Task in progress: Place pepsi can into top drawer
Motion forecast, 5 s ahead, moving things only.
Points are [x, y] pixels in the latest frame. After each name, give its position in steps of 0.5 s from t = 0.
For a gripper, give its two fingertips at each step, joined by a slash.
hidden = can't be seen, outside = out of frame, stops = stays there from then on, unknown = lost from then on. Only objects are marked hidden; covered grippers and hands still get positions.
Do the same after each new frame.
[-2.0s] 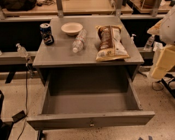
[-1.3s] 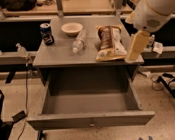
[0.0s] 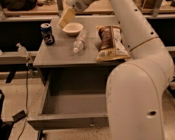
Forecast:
blue Pepsi can: [47, 34] [47, 34] [47, 34] [47, 34] [47, 34] [47, 34] [47, 33] [48, 32] [47, 31] [45, 29] [47, 33]
robot gripper with yellow fingers: [59, 28]/[59, 22] [50, 26]/[49, 21] [44, 30]/[41, 26] [43, 31]/[42, 26] [43, 33]/[44, 28] [42, 35]/[43, 28] [42, 35]/[43, 27] [42, 32]/[44, 26] [41, 31]/[42, 24] [39, 29]/[40, 22] [40, 34]/[42, 25]

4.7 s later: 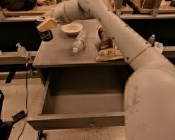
blue Pepsi can: [44, 29] [46, 34] [44, 37] [38, 47] [37, 70] [42, 75] [54, 82] [62, 84] [65, 85] [71, 89] [76, 92]
robot gripper with yellow fingers: [38, 29]/[39, 21] [40, 35]/[41, 26] [38, 38]/[39, 29] [32, 48]/[34, 37] [28, 73]/[30, 59] [34, 78]/[36, 64] [47, 84]/[49, 71] [56, 87]/[58, 74] [59, 88]/[61, 75] [66, 92]/[68, 79] [72, 95]/[74, 83]

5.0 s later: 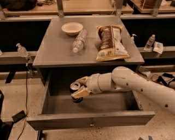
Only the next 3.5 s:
blue Pepsi can: [76, 92] [78, 92] [78, 91] stops
robot gripper with yellow fingers: [72, 95]/[74, 83] [74, 96]/[75, 83] [75, 98]/[78, 81] [75, 101]/[81, 78] [76, 104]/[83, 74] [78, 103]/[86, 74] [83, 102]/[93, 73] [83, 102]/[93, 73]

